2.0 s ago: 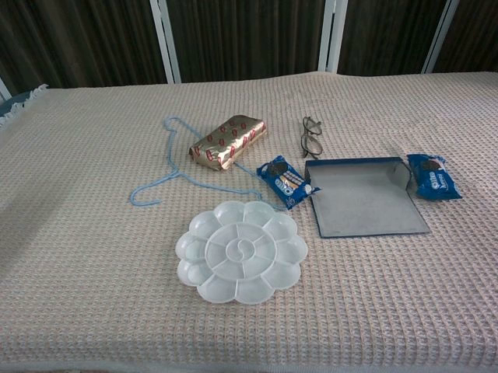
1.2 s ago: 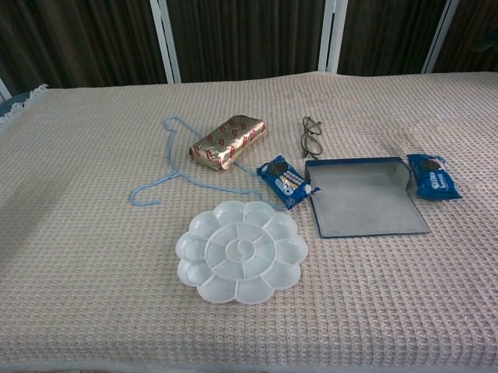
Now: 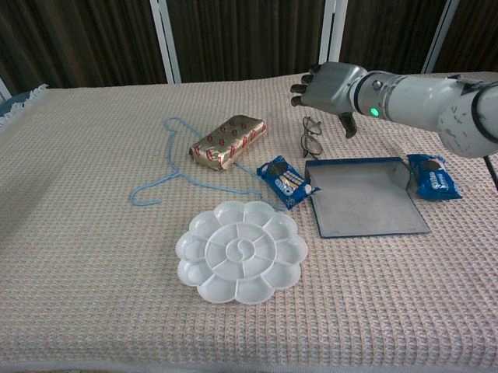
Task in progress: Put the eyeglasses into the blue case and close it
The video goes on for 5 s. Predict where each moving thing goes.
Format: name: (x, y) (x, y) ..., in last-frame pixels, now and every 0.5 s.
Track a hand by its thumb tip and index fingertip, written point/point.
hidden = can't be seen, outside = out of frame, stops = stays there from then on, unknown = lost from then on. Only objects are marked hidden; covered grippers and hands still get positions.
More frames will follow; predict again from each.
wire-frame eyeglasses: (311, 138) (311, 138) (320, 138) (348, 140) (358, 138) (359, 136) (382, 122) (402, 136) (384, 168) (368, 179) (358, 184)
five-fingered robot hand: (348, 137)/(293, 103) (343, 151)/(296, 124) (345, 158)/(312, 138) (360, 156)/(340, 141) (363, 143)/(359, 138) (363, 137)/(360, 131) (384, 122)/(383, 119) (400, 131)/(400, 129) (382, 163)/(381, 161) (367, 175)/(366, 172) (357, 177)/(356, 174)

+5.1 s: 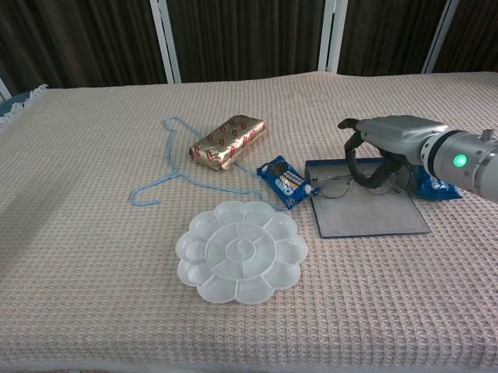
five-fingered robot hand: (355, 177)/(354, 174) (355, 179)/(349, 173) (373, 176)/(343, 121) (370, 190)/(341, 148) (356, 193)/(338, 162) (349, 179)/(340, 164) (354, 177)/(334, 155) (370, 188)/(339, 146) (402, 226)/(374, 191) (399, 250)/(375, 218) (394, 246)/(376, 222)

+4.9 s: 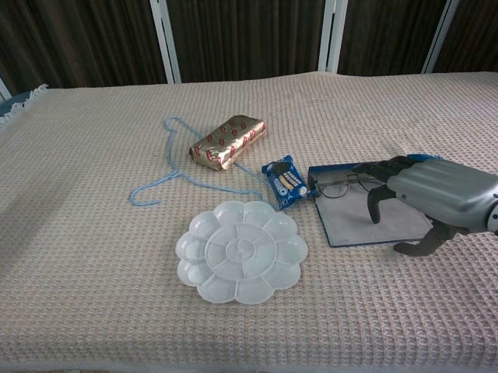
wire-frame eyeglasses: (355, 183) (353, 181) (347, 176) (341, 169) (343, 171) (344, 171) (350, 178) (365, 201) hidden hidden hidden
blue glasses case: (370, 203) (369, 200) (363, 191) (355, 176) (356, 176) (356, 176) (366, 181) (386, 204) (389, 214) (377, 211) (377, 214)
blue Oreo packet: (433, 177) (433, 177) (432, 176) (429, 176) (422, 173) (422, 173) (427, 174) (432, 174) stops
five-fingered robot hand: (395, 247)/(376, 222) (392, 241)/(380, 222) (388, 222)/(381, 212) (380, 187)/(377, 185) (377, 183)/(369, 173) (379, 181)/(374, 173) (389, 183)/(385, 176) (412, 201)/(407, 193) (409, 197)/(405, 189) (389, 189)/(385, 180) (390, 196)/(356, 153)

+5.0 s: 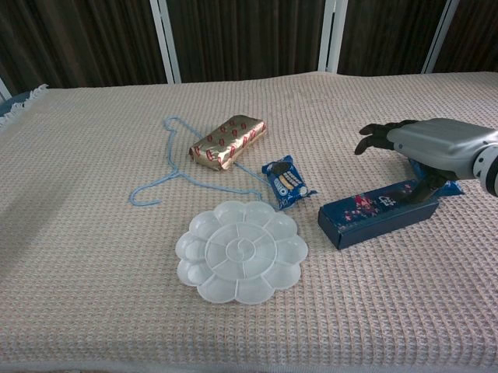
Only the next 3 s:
five-fingered robot hand: (390, 196)/(356, 153) (403, 204)/(359, 150) (405, 234)/(357, 186) (392, 229)/(366, 198) (400, 224)/(345, 159) (441, 195)/(390, 113) outside

